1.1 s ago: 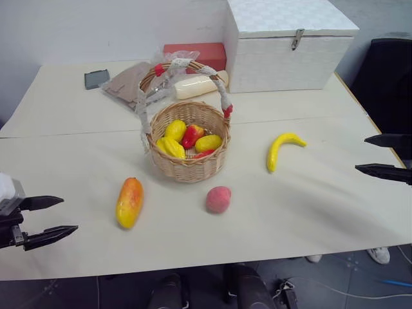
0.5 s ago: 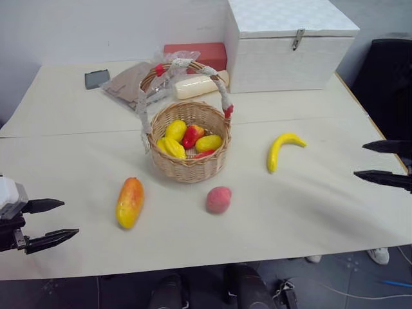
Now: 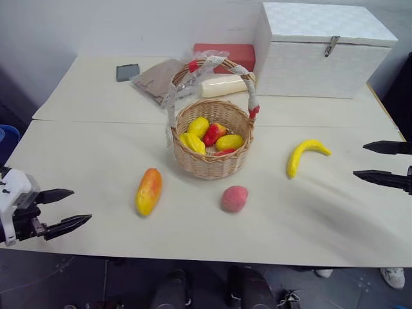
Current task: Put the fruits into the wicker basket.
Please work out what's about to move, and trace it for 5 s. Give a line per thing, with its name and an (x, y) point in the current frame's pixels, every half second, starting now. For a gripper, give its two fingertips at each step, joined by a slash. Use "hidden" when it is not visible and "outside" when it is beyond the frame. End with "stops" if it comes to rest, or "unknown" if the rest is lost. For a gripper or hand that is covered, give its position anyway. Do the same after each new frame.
orange-yellow mango: (149, 192) (147, 192) (147, 186) (145, 178) (173, 166) (201, 154) (223, 144) (217, 140) (217, 140) (216, 140) (214, 139)
pink peach: (234, 199) (234, 198) (238, 199) (240, 200) (239, 200) (238, 199) (238, 198) (237, 198) (237, 199) (231, 182) (210, 136)
wicker basket: (212, 128) (210, 128) (218, 128) (221, 127) (220, 127) (218, 127) (217, 127) (217, 127) (216, 127) (216, 126) (213, 125)
left gripper: (74, 192)/(91, 216) (115, 180)/(136, 194) (129, 182)/(152, 192) (131, 178)/(154, 189) (155, 155)/(174, 172) (180, 133)/(194, 156) (196, 124)/(204, 154) (180, 165)/(175, 203) (181, 157)/(178, 194) (184, 147)/(183, 184) (181, 135)/(183, 172)
right gripper: (362, 146)/(353, 173) (328, 164)/(328, 199) (297, 169)/(299, 212) (286, 166)/(286, 211) (290, 168)/(284, 210) (293, 169)/(283, 209) (289, 172)/(275, 207) (254, 177)/(240, 202) (239, 186)/(229, 207) (227, 168)/(217, 184) (210, 123)/(194, 141)

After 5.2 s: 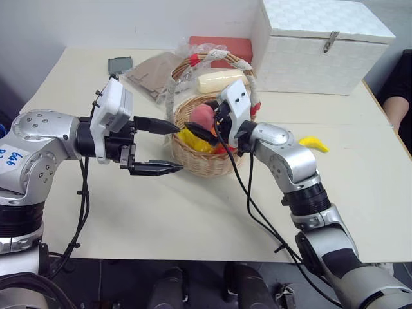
orange-yellow mango: (212, 139) (217, 139) (212, 140) (211, 140) (211, 140) (211, 139) (213, 138) (213, 139) (213, 139) (221, 141) (268, 145)
pink peach: (202, 118) (206, 121) (204, 122) (203, 122) (203, 122) (203, 122) (205, 122) (205, 122) (204, 122) (213, 123) (267, 128)
yellow banana: (301, 149) (306, 150) (300, 148) (299, 149) (297, 145) (251, 140) (207, 127) (193, 121) (190, 123) (198, 122) (249, 121)
wicker basket: (212, 124) (216, 125) (211, 126) (209, 126) (209, 126) (209, 126) (211, 125) (210, 125) (210, 124) (221, 125) (274, 129)
left gripper: (180, 130)/(183, 167) (190, 130)/(192, 168) (203, 132)/(202, 172) (207, 130)/(205, 171) (203, 128)/(203, 168) (191, 124)/(193, 162) (181, 121)/(186, 157) (181, 118)/(187, 155) (183, 112)/(190, 149) (187, 110)/(193, 146) (194, 112)/(199, 147)
right gripper: (203, 104)/(185, 124) (284, 132)/(260, 152) (309, 167)/(282, 176) (296, 161)/(276, 166) (298, 159)/(283, 162) (265, 157)/(253, 164) (224, 136)/(213, 149) (252, 112)/(235, 128) (263, 99)/(244, 109) (263, 98)/(249, 105) (320, 112)/(311, 116)

